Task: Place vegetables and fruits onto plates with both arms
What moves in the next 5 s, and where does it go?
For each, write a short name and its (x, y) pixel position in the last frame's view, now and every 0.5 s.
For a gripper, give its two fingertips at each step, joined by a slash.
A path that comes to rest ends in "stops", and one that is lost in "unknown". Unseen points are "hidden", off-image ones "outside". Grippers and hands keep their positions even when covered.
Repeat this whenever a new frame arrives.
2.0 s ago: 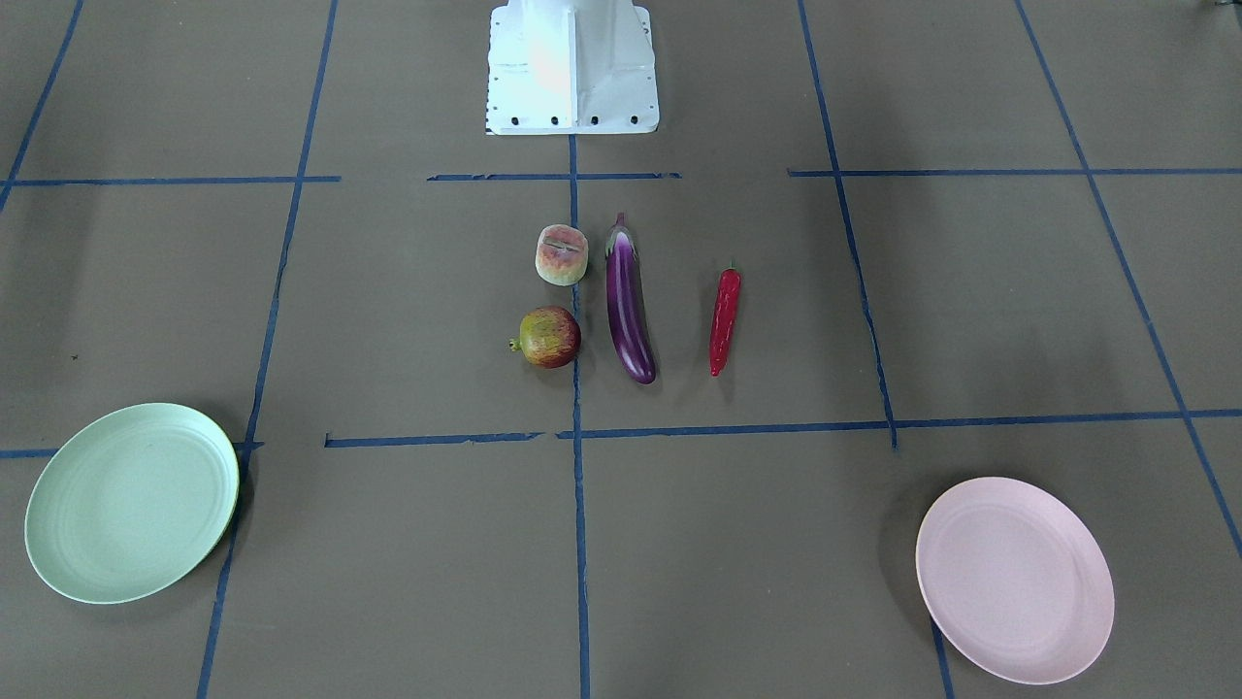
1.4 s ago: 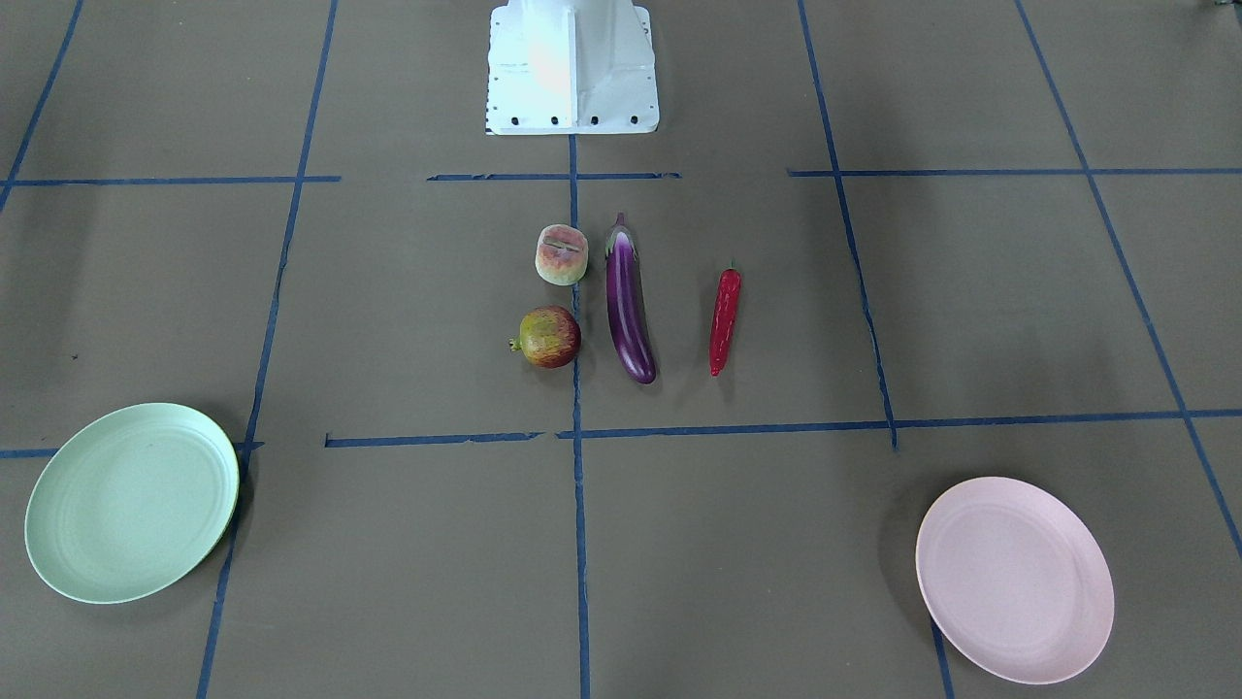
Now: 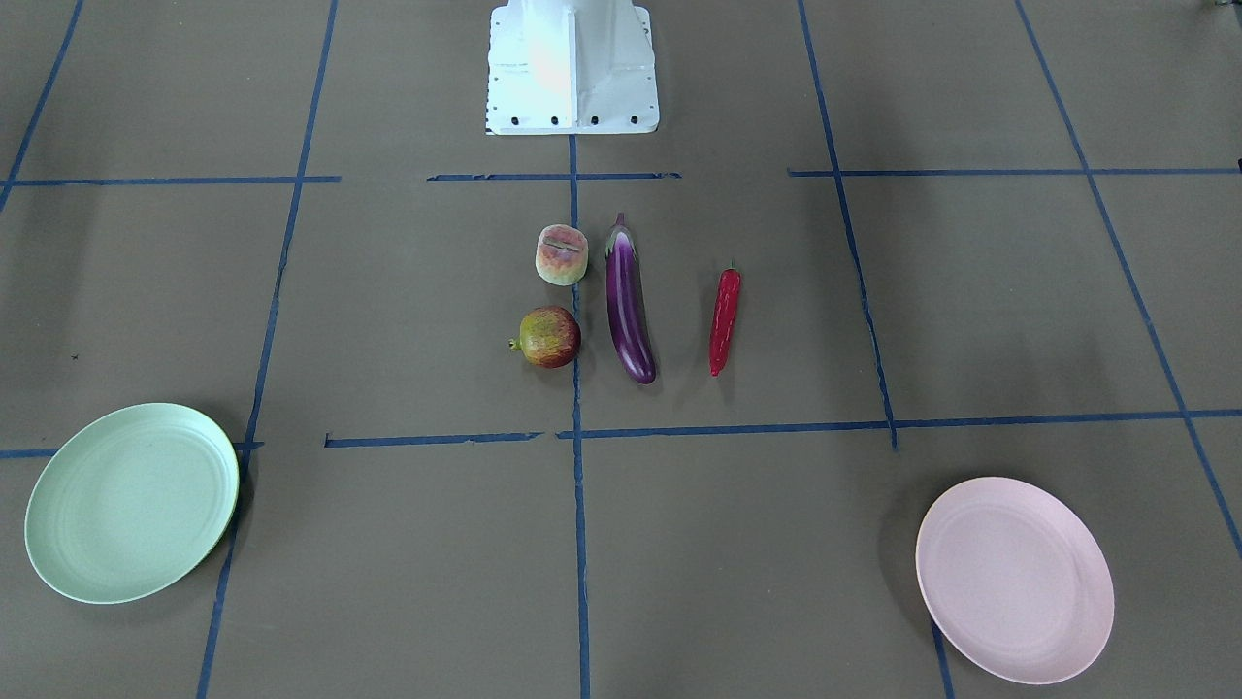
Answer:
pink-green peach: (561, 254) (561, 254) (561, 254) (561, 254) (561, 254) (561, 254) (561, 254) (561, 254) (561, 254) (412, 324) (244, 401)
robot's left gripper: outside/(1236, 169) outside/(1236, 170) outside/(1237, 172) outside/(1238, 175) outside/(1235, 174) outside/(1231, 173) outside/(1230, 173) outside/(1230, 173) outside/(1230, 173) (1236, 203)/(1178, 184) (1042, 253)/(984, 228)
robot's right gripper: outside outside (111, 284)/(28, 291) (406, 263)/(330, 261) (565, 286)/(495, 272) (605, 277)/(541, 261) (594, 275)/(531, 256) (586, 274)/(525, 256) (585, 274)/(538, 260) (461, 273)/(413, 259) (262, 387)/(204, 378)

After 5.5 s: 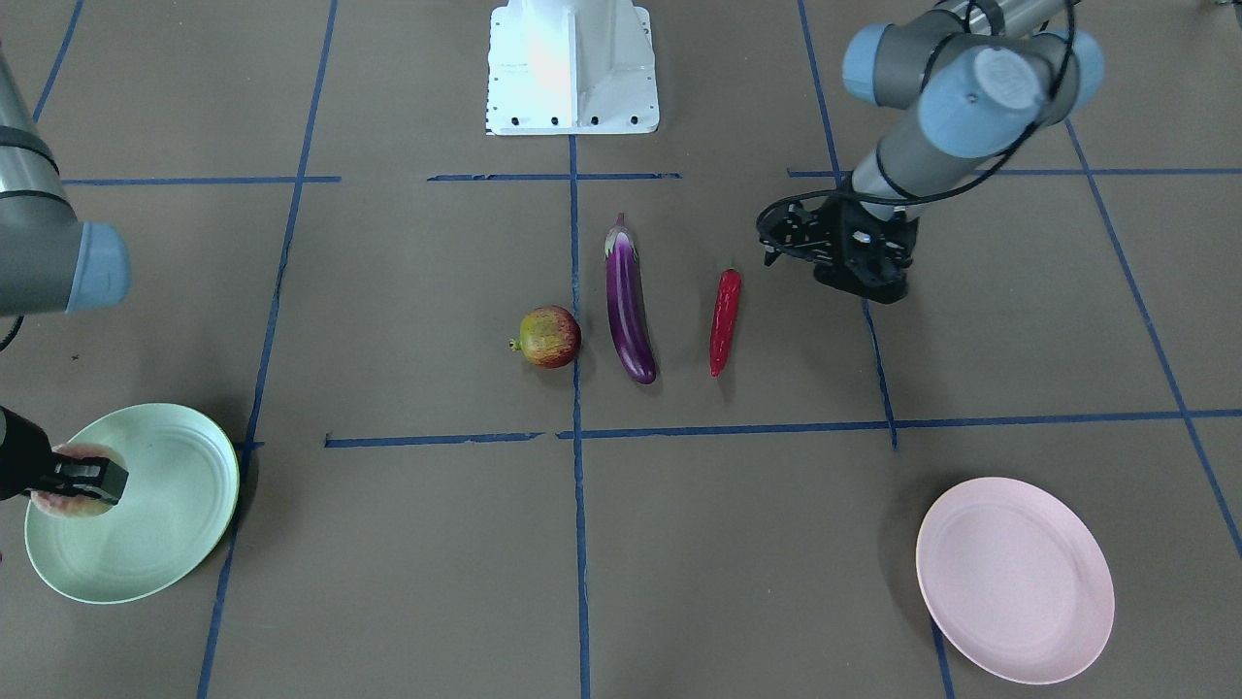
pink-green peach: (76, 480) (75, 506) (74, 533) stops
red-green pomegranate: (547, 336) (547, 336) (547, 336) (547, 336) (547, 336) (547, 336) (547, 336) (547, 336) (544, 339) (524, 353) (503, 368)
red chili pepper: (724, 318) (724, 318) (724, 318) (825, 383) (929, 449) (1027, 517) (1065, 555) (1056, 560) stops
robot's left gripper: (832, 284)/(766, 263) (770, 298)/(708, 280) (751, 297)/(701, 284) (735, 304)/(717, 300) (851, 381)/(832, 385) (997, 472)/(979, 480) (1058, 518)/(1027, 534) (1083, 512)/(1023, 542) (1084, 510)/(1023, 539) (1078, 489)/(1018, 516) (1032, 476)/(976, 504)
robot's right gripper: (117, 493)/(50, 489) (105, 519)/(23, 519) (147, 489)/(64, 491) (331, 410)/(259, 404) (473, 350)/(407, 338) (554, 312)/(491, 295) (571, 306)/(511, 283) (594, 339)/(536, 309) (578, 346)/(524, 309) (573, 350)/(522, 311) (566, 358)/(524, 325)

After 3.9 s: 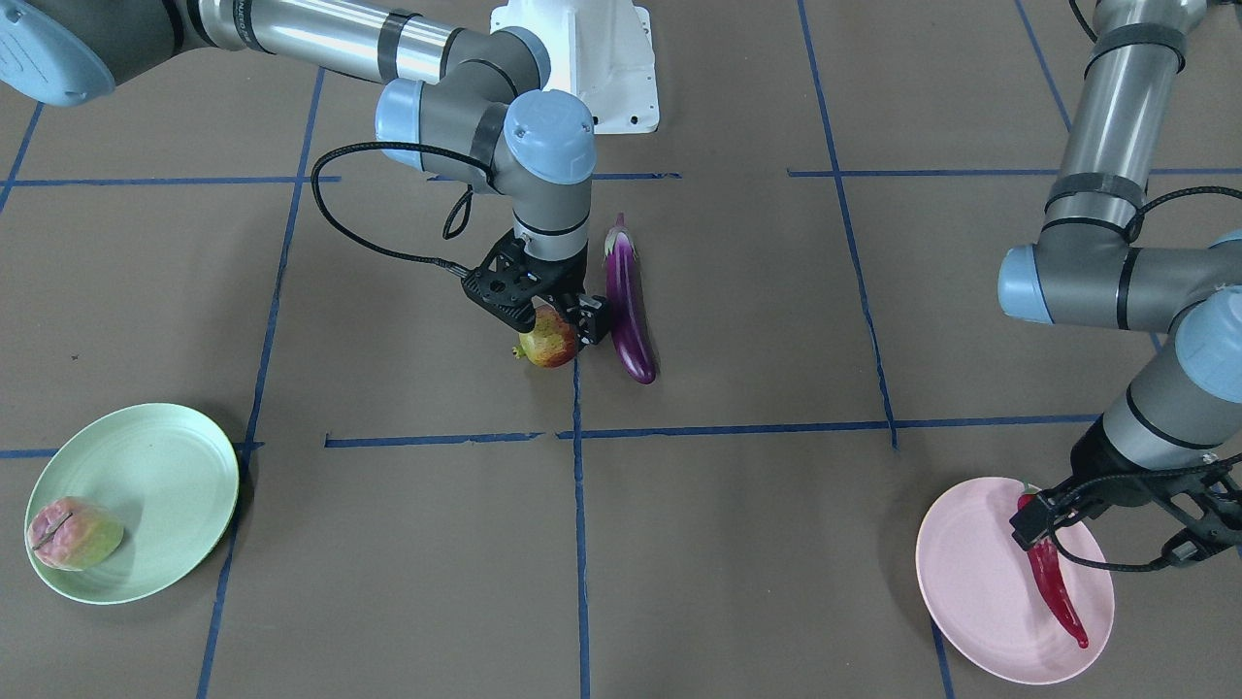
red-green pomegranate: (547, 336) (527, 351) (507, 365) (475, 382) (340, 416) (204, 451) (135, 468) stops
purple eggplant: (627, 305) (627, 305) (627, 305) (627, 305) (627, 305) (627, 305) (658, 327) (720, 371) (783, 414) (939, 503) (1021, 555)
robot's left gripper: (1083, 512)/(1022, 541) (1079, 492)/(1019, 518) (1051, 481)/(993, 509) (884, 419)/(827, 440) (713, 348)/(653, 364) (646, 301)/(585, 317) (639, 283)/(582, 299) (635, 295)/(603, 303) (750, 374)/(727, 381) (976, 501)/(951, 507) (1034, 526)/(984, 533)
robot's right gripper: (580, 346)/(527, 310) (573, 349)/(522, 310) (568, 354)/(526, 321) (491, 403)/(446, 367) (251, 478)/(190, 450) (156, 483)/(91, 460) (157, 484)/(79, 460) (160, 478)/(82, 455) (170, 454)/(92, 435) (176, 361)/(100, 352) (180, 332)/(106, 326)

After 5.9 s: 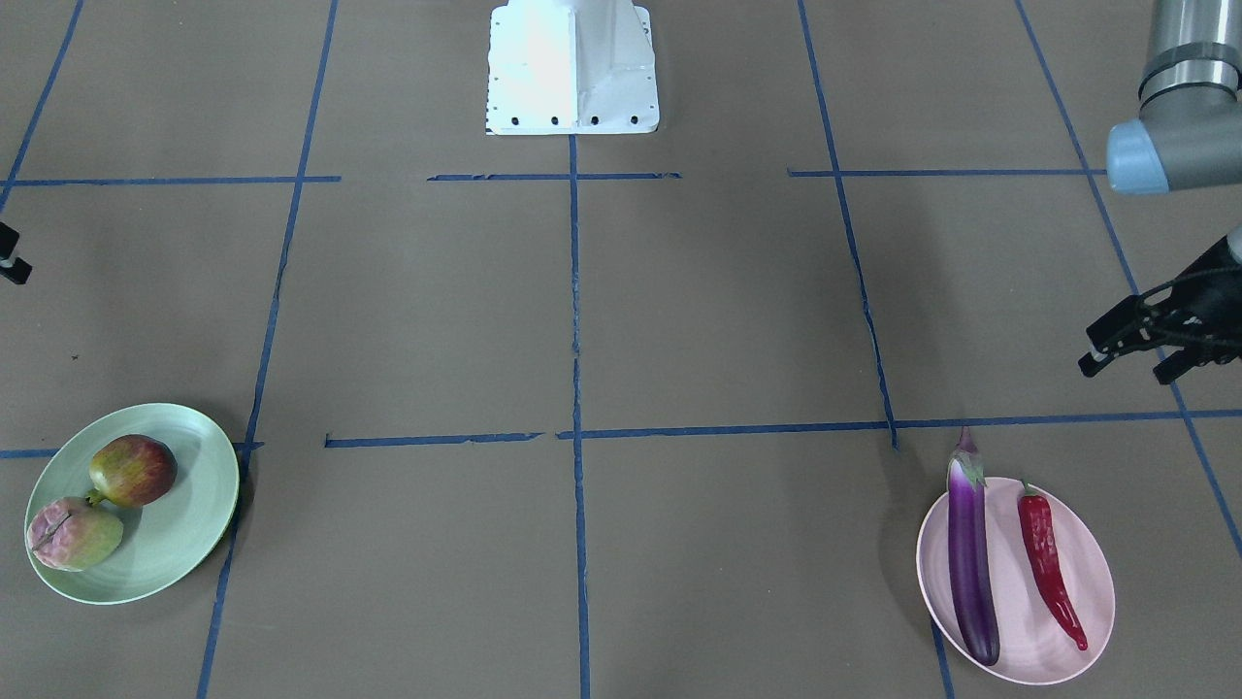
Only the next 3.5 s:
robot's left gripper: (1154, 379)/(1085, 373) outside outside outside outside/(1232, 116) outside/(1224, 119) outside/(1224, 121) outside/(1227, 131)
robot's right gripper: (25, 278)/outside outside outside outside outside outside outside outside

